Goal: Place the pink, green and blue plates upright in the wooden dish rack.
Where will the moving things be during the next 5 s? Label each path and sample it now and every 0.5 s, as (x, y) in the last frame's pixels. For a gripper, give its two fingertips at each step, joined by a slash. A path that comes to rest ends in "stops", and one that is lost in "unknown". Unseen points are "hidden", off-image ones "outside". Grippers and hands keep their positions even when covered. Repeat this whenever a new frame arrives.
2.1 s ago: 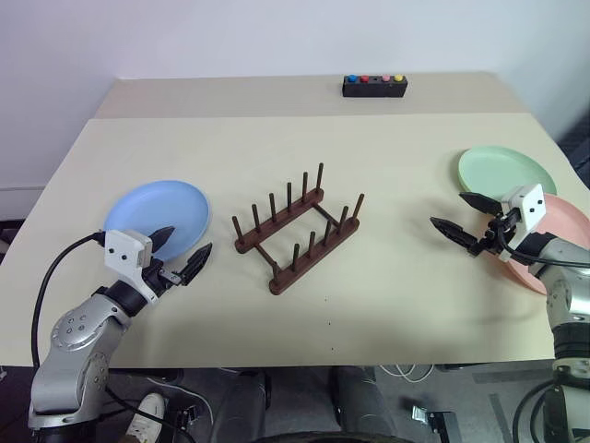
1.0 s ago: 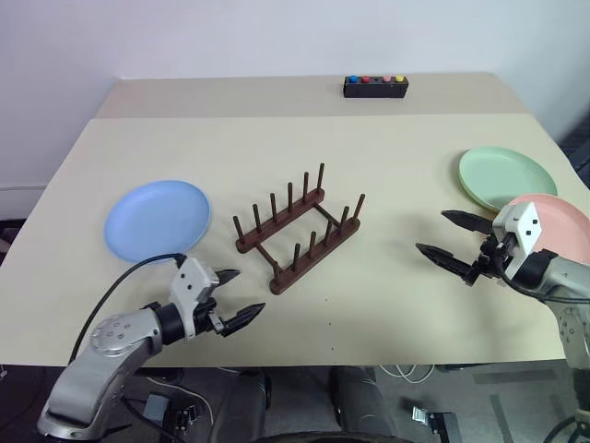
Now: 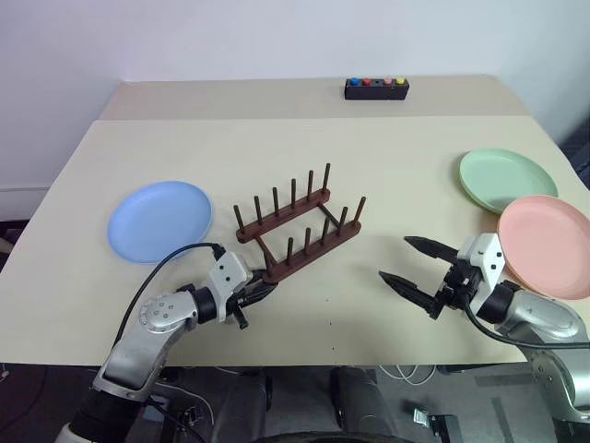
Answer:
wooden dish rack: (301, 227) (342, 225) (373, 226) (377, 226) (377, 228) (377, 227) (376, 220) (373, 207) stops
pink plate: (549, 246) (549, 246) (549, 246) (549, 246) (549, 246) (549, 246) (549, 246) (549, 246) (549, 246) (553, 250) (558, 221)
left gripper: (274, 273)/(278, 283) (303, 264)/(305, 273) (326, 258)/(327, 268) (320, 264)/(321, 272) (307, 275)/(308, 280) (320, 271)/(321, 274) (323, 257)/(325, 260) (322, 241)/(324, 244) (320, 254)/(321, 257) (319, 267)/(320, 271) (321, 270)/(322, 274)
right gripper: (378, 271)/(404, 237) (380, 298)/(407, 265) (380, 312)/(411, 280) (395, 303)/(417, 281) (420, 285)/(426, 278) (424, 275)/(428, 272) (420, 258)/(424, 255) (420, 243)/(423, 241) (458, 252)/(484, 243) (492, 261)/(516, 252) (507, 245)/(513, 242)

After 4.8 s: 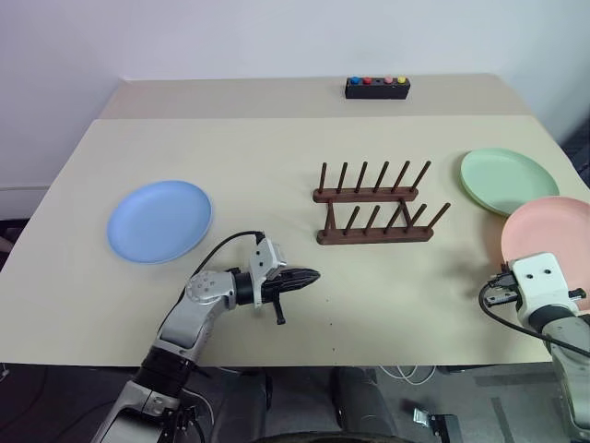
pink plate: (556, 253) (548, 180) (484, 132) (442, 109) (438, 130) (441, 140) (445, 159) (441, 174) stops
left gripper: (320, 272)/(321, 276) (322, 267)/(323, 270) (321, 262)/(322, 266) (320, 260)/(321, 263) (319, 261)/(320, 265) (317, 256)/(318, 260) (316, 258)/(317, 261) (314, 259)/(315, 263) (312, 261)/(312, 265) (313, 258)/(314, 262) (313, 253)/(314, 257)
right gripper: (502, 266)/(509, 262) (504, 214)/(511, 211) (473, 158)/(480, 153) (452, 128)/(459, 123) (451, 143)/(458, 138) (458, 147)/(466, 144) (463, 150)/(477, 145) (473, 170)/(496, 159) (491, 199)/(523, 183) (488, 217)/(527, 196) (488, 212)/(497, 203)

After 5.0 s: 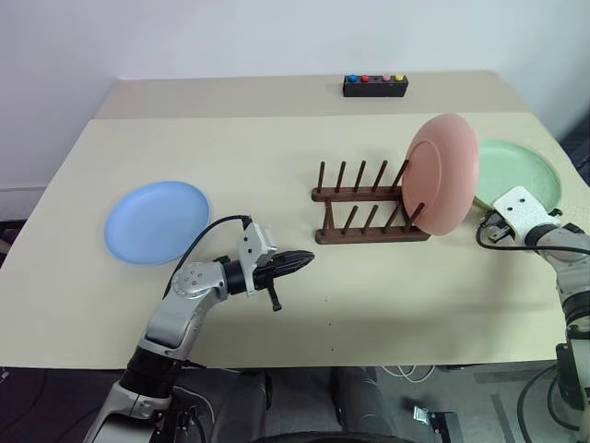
green plate: (513, 179) (550, 175) (576, 49) (430, 60) (399, 115) (397, 138) (395, 162) (393, 175) stops
left gripper: (313, 253)/(314, 257) (319, 250)/(321, 254) (320, 251)/(321, 255) (317, 247)/(318, 251) (314, 244)/(316, 248) (314, 246)/(315, 250) (314, 247)/(315, 251) (314, 247)/(315, 251) (315, 245)/(316, 249) (235, 189)/(260, 208) (119, 197)/(148, 182)
right gripper: (488, 211)/(495, 204) (508, 217)/(515, 210) (519, 93)/(532, 86) (411, 115)/(427, 106) (397, 151)/(409, 146) (399, 162)/(412, 158) (397, 169)/(415, 157) (394, 172)/(412, 149) (396, 156)/(428, 121) (346, 200)/(370, 138) (307, 234)/(319, 176)

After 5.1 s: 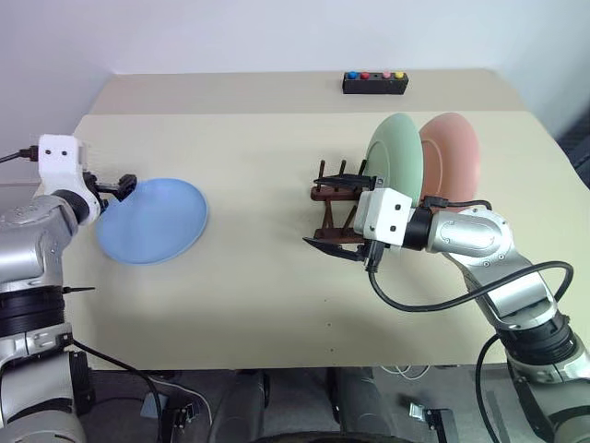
blue plate: (158, 222) (158, 222) (184, 184) (234, 124) (266, 94) (275, 97) (285, 100) (283, 87) (294, 74) (322, 103) (335, 137)
left gripper: (103, 199)/(132, 179) (109, 227)/(123, 214) (135, 183)/(141, 177) (176, 112)/(182, 109) (187, 70)/(199, 63) (160, 55)/(186, 38) (134, 40)/(173, 13) (127, 90)/(167, 75) (192, 185)/(228, 203) (243, 220)/(269, 249) (256, 225)/(280, 257)
right gripper: (302, 238)/(313, 181) (301, 236)/(313, 179) (296, 219)/(311, 165) (289, 206)/(300, 153) (287, 193)/(294, 148) (289, 187)/(291, 157) (290, 181)/(289, 166) (281, 165)/(279, 157) (284, 141)/(289, 134) (316, 145)/(326, 138) (329, 164)/(341, 161)

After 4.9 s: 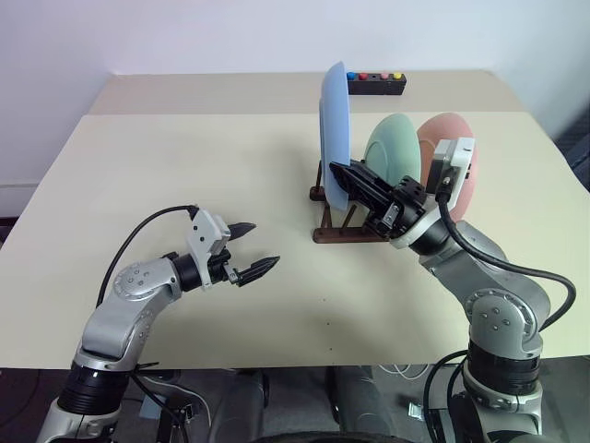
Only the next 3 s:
blue plate: (335, 137) (336, 141) (342, 176) stops
left gripper: (256, 225)/(280, 257) (257, 226)/(281, 259) (258, 227)/(282, 260) (260, 228)/(284, 262) (263, 232)/(286, 265) (270, 232)/(293, 265) (271, 230)/(294, 263)
right gripper: (329, 164)/(341, 161) (330, 164)/(342, 161) (320, 173)/(351, 150) (318, 165)/(350, 139) (320, 160)/(354, 126) (341, 165)/(380, 124) (373, 179)/(416, 132)

